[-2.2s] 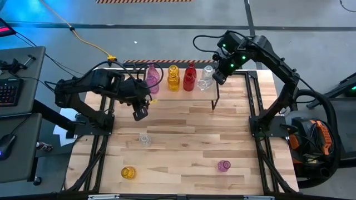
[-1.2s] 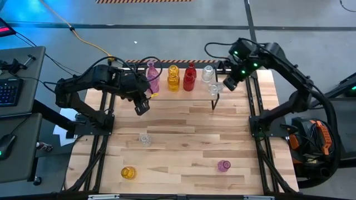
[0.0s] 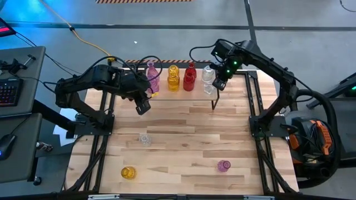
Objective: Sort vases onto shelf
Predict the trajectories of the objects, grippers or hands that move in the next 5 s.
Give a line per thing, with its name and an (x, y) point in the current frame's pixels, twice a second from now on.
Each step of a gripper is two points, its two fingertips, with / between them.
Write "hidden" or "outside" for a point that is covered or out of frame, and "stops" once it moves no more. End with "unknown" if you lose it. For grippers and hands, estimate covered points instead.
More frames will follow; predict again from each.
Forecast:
robot's right gripper: (217, 83)/(217, 83) (215, 81)/(216, 79) (212, 78)/(213, 76) (209, 77)/(211, 75) (211, 76)/(212, 75) (210, 75)/(211, 74) (210, 75)/(211, 73) (211, 75)/(212, 73) (205, 69)/(206, 67) (194, 69)/(195, 67) (190, 73)/(191, 70)

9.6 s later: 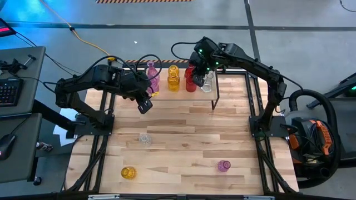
robot's left gripper: (148, 94)/(150, 97) (148, 94)/(150, 97) (148, 94)/(150, 97) (148, 94)/(149, 97) (144, 98)/(145, 101) (141, 114)/(142, 117) (140, 126)/(140, 129) (144, 129)/(144, 132) (143, 134)/(143, 137) stops
robot's right gripper: (191, 75)/(192, 73) (191, 75)/(192, 73) (189, 74)/(190, 72) (197, 70)/(198, 68) (213, 78)/(214, 76) (216, 83)/(217, 81) (213, 96)/(214, 94) (213, 109)/(214, 106) (215, 120)/(216, 117) stops

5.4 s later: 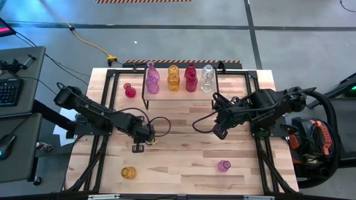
textured clear glass vase: (145, 140) (145, 140) (148, 140) (151, 139) (159, 142) (168, 139) (173, 135) stops
robot's left gripper: (143, 136)/(143, 139) (144, 137)/(144, 137) (146, 138)/(146, 138) (150, 139)/(150, 139) (158, 140)/(158, 140) (165, 132)/(165, 132) (171, 132)/(171, 133) (172, 132)/(172, 133) stops
robot's right gripper: (215, 121)/(217, 119) (215, 119)/(216, 117) (215, 119)/(216, 117) (213, 122)/(216, 116) (199, 128)/(202, 119) (183, 139)/(183, 130) (176, 138)/(177, 129) (172, 136)/(174, 128) (171, 138)/(173, 129) (172, 136)/(172, 132) (172, 137)/(172, 133)

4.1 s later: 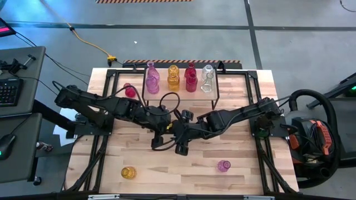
textured clear glass vase: (174, 134) (174, 135) (174, 135) (174, 135) (174, 134) hidden hidden (182, 127) (196, 108) (221, 85) (223, 87)
robot's left gripper: (174, 132)/(174, 132) (173, 132)/(173, 132) (174, 131)/(173, 134) (173, 131)/(173, 134) (172, 130)/(172, 133) (174, 133)/(174, 136) (172, 132)/(172, 135) (168, 133)/(167, 137) (159, 120)/(158, 124) (158, 113)/(158, 117) (159, 110)/(159, 113)
robot's right gripper: (171, 138)/(173, 130) (172, 137)/(172, 132) (172, 137)/(172, 133) (172, 137)/(173, 133) (172, 136)/(173, 132) (174, 136)/(175, 132) (177, 135)/(178, 131) (178, 130)/(179, 126) (189, 110)/(191, 107) (217, 81)/(219, 77) (235, 74)/(238, 71)

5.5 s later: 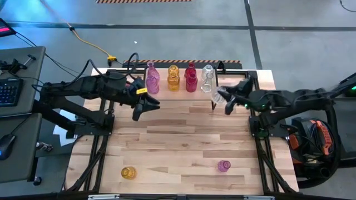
textured clear glass vase: (219, 95) (215, 94) (211, 93) (208, 93) stops
robot's right gripper: (219, 90)/(221, 87) (210, 94)/(212, 91) (206, 93)/(208, 90) (206, 91)/(207, 88) (206, 90)/(208, 88) (204, 90)/(206, 87) (205, 90)/(207, 87) (204, 91)/(207, 87) (204, 91)/(207, 86) (204, 90)/(207, 85) (203, 87)/(207, 82)

